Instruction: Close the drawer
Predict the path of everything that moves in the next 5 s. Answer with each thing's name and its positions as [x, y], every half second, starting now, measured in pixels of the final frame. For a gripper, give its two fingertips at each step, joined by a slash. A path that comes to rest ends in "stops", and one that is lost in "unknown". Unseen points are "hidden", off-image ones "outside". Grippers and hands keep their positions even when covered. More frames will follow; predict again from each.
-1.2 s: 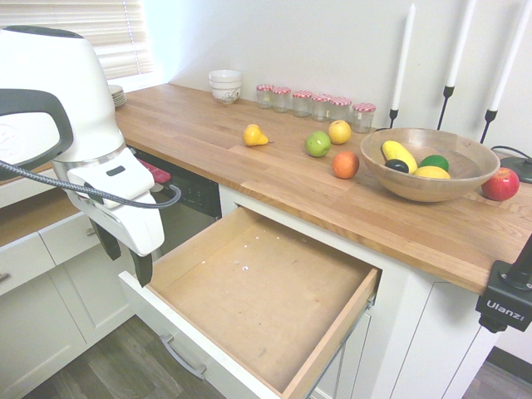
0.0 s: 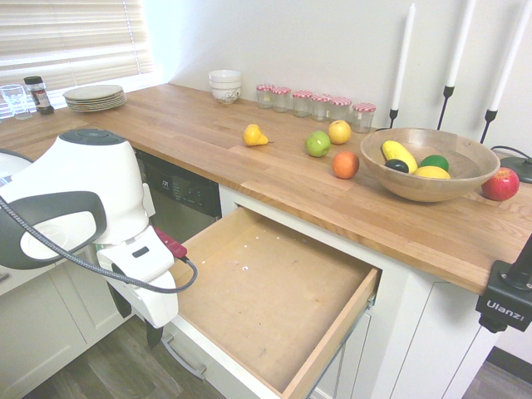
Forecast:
white-fronted wooden drawer: [254, 291] [254, 291] [254, 291] [254, 291] [254, 291] [254, 291] [255, 290] [263, 282] [275, 271] [289, 259] [302, 248]
gripper: [155, 342]/[129, 316] [164, 382]/[139, 354] outside/[148, 376] [181, 397]/[154, 373] [183, 393]/[160, 373] [179, 388]/[169, 379] [177, 381]/[176, 381] [186, 366]/[186, 366] [209, 342]/[209, 342] [234, 314]/[234, 314] [256, 297]/[256, 297]

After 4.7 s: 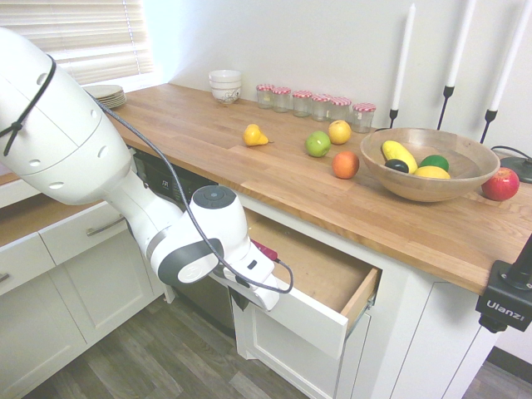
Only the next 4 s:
white-fronted wooden drawer: [295, 254] [307, 244] [314, 238] [318, 234] stops
gripper: [243, 305]/[243, 305] [263, 293]/[263, 293] [274, 279]/[274, 279] [280, 274]/[280, 274] [280, 275]/[280, 275] [279, 276]/[279, 276] [262, 305]/[262, 305] [237, 294]/[237, 294] [199, 322]/[198, 320]

